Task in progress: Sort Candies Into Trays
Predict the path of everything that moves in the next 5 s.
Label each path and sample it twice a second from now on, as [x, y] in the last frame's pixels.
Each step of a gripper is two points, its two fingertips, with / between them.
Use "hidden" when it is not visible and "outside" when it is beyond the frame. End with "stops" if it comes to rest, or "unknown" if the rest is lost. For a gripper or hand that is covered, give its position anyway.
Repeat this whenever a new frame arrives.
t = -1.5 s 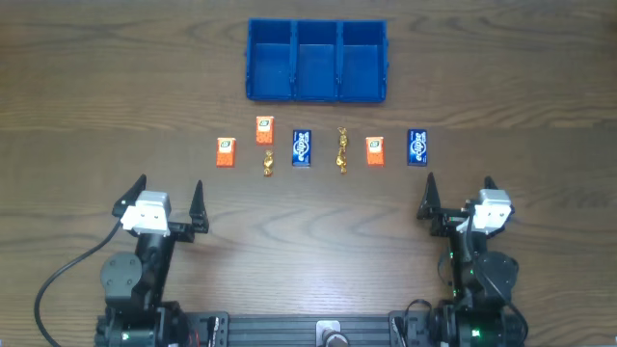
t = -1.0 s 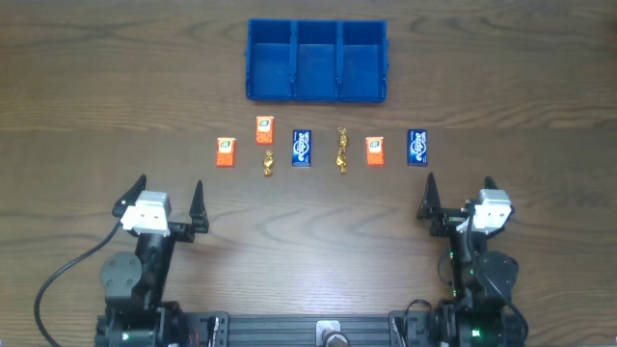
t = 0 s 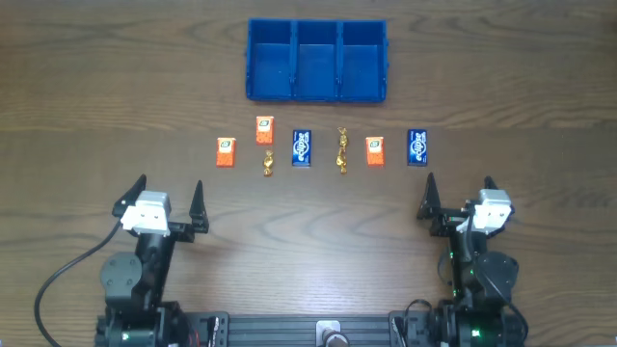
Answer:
orange Tic Tac box: [226, 152] [226, 152] [226, 152] [226, 152] [226, 152] [226, 152] [226, 152] [225, 154] [228, 136] hidden hidden
left gripper: [145, 174]/[200, 180] [149, 152]/[204, 157] [153, 129]/[208, 133] [170, 125]/[221, 127] [197, 142]/[241, 144] [207, 149]/[247, 150] [209, 150]/[245, 151] [214, 151]/[237, 151] [219, 132]/[238, 132] [244, 53]/[264, 53] [251, 41]/[280, 41]

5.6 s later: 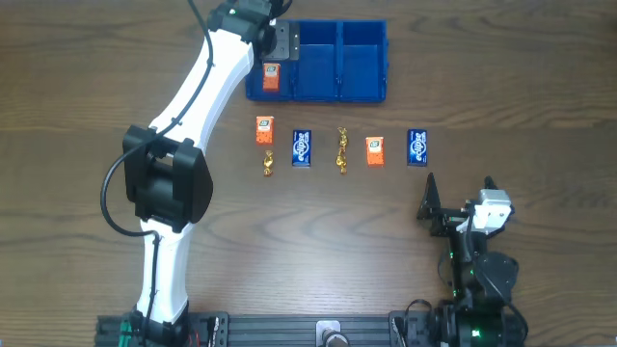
orange Tic Tac box: [264, 130] [264, 130] hidden hidden hidden hidden hidden [271, 66] [271, 68] [271, 73] [271, 77]
left gripper: [254, 51]/[295, 51] [243, 68]/[292, 68] [246, 114]/[289, 114] [250, 129]/[288, 129] [254, 130]/[280, 130] [258, 125]/[276, 125] [259, 98]/[278, 98] [261, 71]/[280, 71] [276, 63]/[301, 63] [300, 68]/[336, 68] [325, 72]/[370, 72]

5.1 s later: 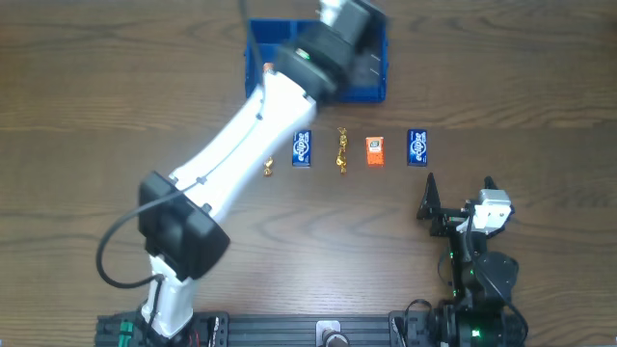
orange Tic Tac box: [374, 150] hidden hidden [375, 152] [375, 152] hidden hidden [269, 67] [268, 75] stops
left gripper: [330, 73]/[377, 73] [347, 115]/[390, 116] [362, 148]/[399, 150] [366, 148]/[389, 149] [356, 128]/[375, 129] [297, 44]/[317, 45] [259, 46]/[278, 46] [259, 60]/[282, 60] [244, 50]/[288, 50] [189, 29]/[247, 31] [115, 105]/[180, 106]

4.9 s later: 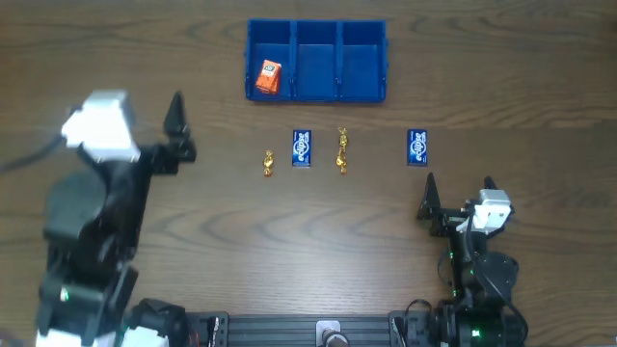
left gripper: [113, 91]/[178, 92] [124, 161]/[186, 165] [145, 174]/[201, 179] stops
right gripper: [431, 173]/[488, 176] [431, 173]/[488, 176] [431, 173]/[488, 176] [433, 172]/[490, 176] [429, 160]/[483, 163] [423, 145]/[473, 147] [411, 139]/[455, 140] [393, 145]/[433, 145] [398, 145]/[432, 145] [403, 144]/[428, 144] [403, 143]/[425, 143]

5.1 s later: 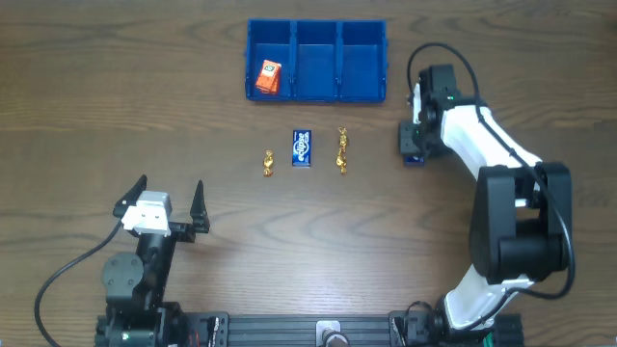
blue Eclipse gum pack: [414, 147] hidden hidden hidden hidden hidden [325, 73] stops
right gripper: [403, 143]/[424, 143] [368, 116]/[389, 116] [333, 90]/[355, 90] [306, 70]/[327, 69] [292, 68]/[330, 67] [272, 100]/[316, 97] [271, 134]/[314, 132] [282, 144]/[314, 143] [289, 144]/[312, 143] [298, 102]/[320, 101] [308, 50]/[330, 49]

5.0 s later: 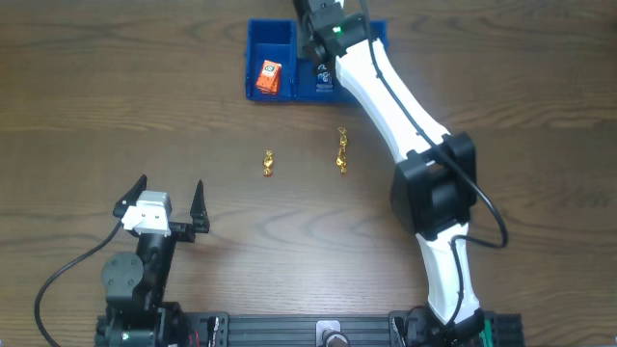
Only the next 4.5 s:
right gripper: [308, 50]/[330, 49] [298, 58]/[333, 57] [290, 65]/[334, 64] [265, 110]/[308, 107] [243, 152]/[281, 148] [249, 159]/[277, 155] [255, 164]/[273, 161] [258, 164]/[270, 162] [308, 100]/[320, 99] [350, 57]/[362, 56]

